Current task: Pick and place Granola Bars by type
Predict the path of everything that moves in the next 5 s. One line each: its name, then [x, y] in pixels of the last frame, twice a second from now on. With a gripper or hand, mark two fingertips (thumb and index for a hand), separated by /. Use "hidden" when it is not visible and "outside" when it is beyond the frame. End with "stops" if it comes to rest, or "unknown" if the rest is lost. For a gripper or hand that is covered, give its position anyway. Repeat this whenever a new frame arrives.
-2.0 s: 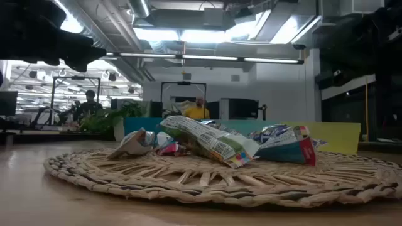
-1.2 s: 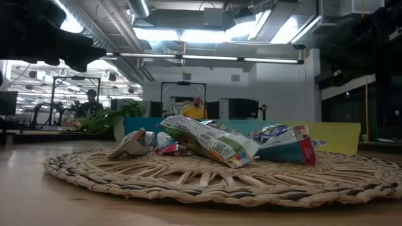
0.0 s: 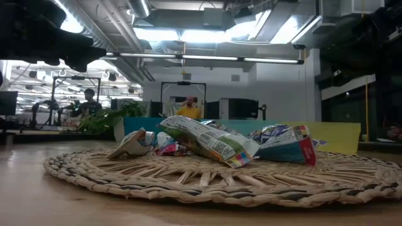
robot's left gripper: [106, 53]/[93, 44] [106, 53]/[93, 44] [106, 53]/[93, 44] [106, 50]/[94, 38] [112, 43]/[107, 26] [115, 23]/[110, 3] outside [154, 28]/outside [130, 100]/[143, 70] [126, 144]/[146, 123] [128, 155]/[146, 141]
robot's right gripper: [320, 58]/[318, 60] [320, 58]/[318, 60] [320, 58]/[318, 60] [320, 48]/[318, 50] [326, 17]/[324, 19] outside outside outside outside outside outside

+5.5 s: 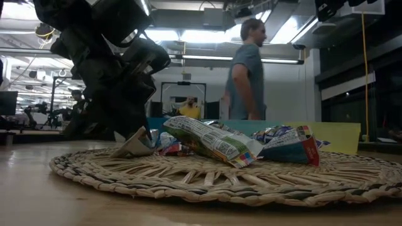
tan and white granola bar: [136, 143] [141, 116] [165, 43] hidden hidden hidden [165, 62] [168, 83] [165, 113] hidden hidden
hand on the right: [259, 122]/[256, 127] [259, 103]/[270, 111] [288, 107]/[300, 116] [298, 107]/[309, 116] [303, 109]/[314, 116] [302, 110]/[313, 117] stops
robot's left gripper: [143, 145]/[144, 143] [149, 121]/[151, 119] [169, 49]/[169, 46] outside outside outside [167, 38]/[167, 37] [171, 82]/[171, 82] [170, 110]/[171, 109] [167, 129]/[168, 129] [166, 136]/[167, 135]

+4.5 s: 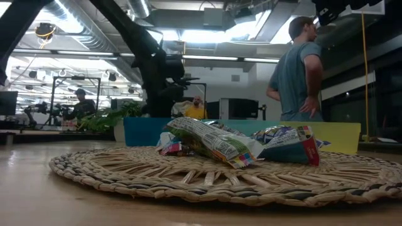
hand on the right: [300, 110]/[311, 118] [300, 110]/[311, 118] [354, 65]/[360, 65] [366, 46]/[368, 44] [361, 48]/[364, 46] [365, 53]/[369, 50] [370, 57]/[374, 55] [373, 56]/[379, 54] [375, 54]/[381, 51] [379, 57]/[386, 54] [386, 62]/[393, 61]
robot's left gripper: [167, 129]/[168, 129] [166, 136]/[167, 135] [166, 130]/[170, 128] [172, 110]/[176, 108] [176, 83]/[178, 79] [166, 12]/[166, 3] outside outside [153, 88]/[160, 83] [163, 127]/[182, 123] [160, 132]/[182, 131]

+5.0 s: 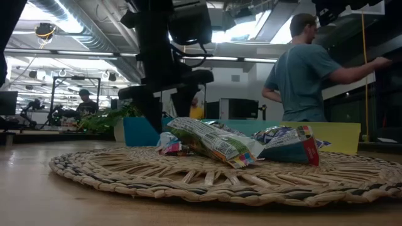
white and light blue granola bar: [170, 140] [168, 140] [167, 139] [174, 109] [186, 63] [202, 19] [211, 2] [205, 14] [192, 42] [183, 50] [177, 57]
hand on the right: [386, 62]/[393, 61] [345, 90]/[349, 92] outside outside outside outside outside [353, 96]/[356, 99] [349, 99]/[352, 102] [327, 105]/[330, 109] [328, 105]/[330, 109]
robot's left gripper: [160, 132]/[182, 131] [157, 144]/[177, 144] [166, 147]/[177, 147] [193, 128]/[198, 127] [195, 73]/[199, 72] [207, 10]/[210, 8] outside [213, 16]/[215, 14] [196, 41]/[198, 40] [189, 48]/[190, 48] [180, 57]/[182, 57]

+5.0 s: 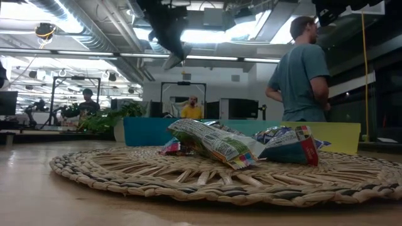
white and light blue granola bar: [177, 57] [174, 85] [172, 110] [175, 115] hidden hidden hidden hidden hidden hidden hidden
hand on the right: [328, 105]/[330, 109] [326, 114]/[331, 117] [308, 109]/[321, 117] [302, 108]/[317, 116] stops
robot's left gripper: [180, 57]/[182, 57] [178, 81]/[179, 81] [174, 113]/[175, 113] [176, 118]/[177, 118] [178, 124]/[179, 124] [174, 129]/[175, 129] [173, 129]/[174, 130] [168, 130]/[170, 131] [171, 110]/[175, 110] [185, 62]/[187, 56] [187, 21]/[184, 7]

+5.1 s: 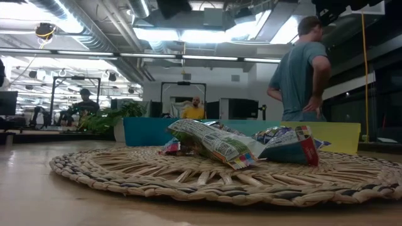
green and white granola bar: [217, 143] [217, 143] [217, 143] [217, 143] [214, 138] [210, 132] [220, 89] [231, 48] hidden hidden hidden
hand on the right: [303, 110]/[319, 117] [305, 109]/[320, 117] [308, 110]/[323, 117] [314, 109]/[328, 117] [313, 109]/[328, 117] [312, 109]/[327, 117] [300, 109]/[314, 116] [286, 108]/[297, 115] [281, 105]/[284, 111] [270, 104]/[269, 110] [249, 106]/[251, 113]
robot's left gripper: [188, 11]/outside outside [214, 55]/[198, 37] [213, 109]/[194, 102] [209, 144]/[198, 145] [205, 143]/[201, 143] [211, 100]/[209, 96] [235, 28]/[235, 23] outside outside [181, 51]/[183, 50]

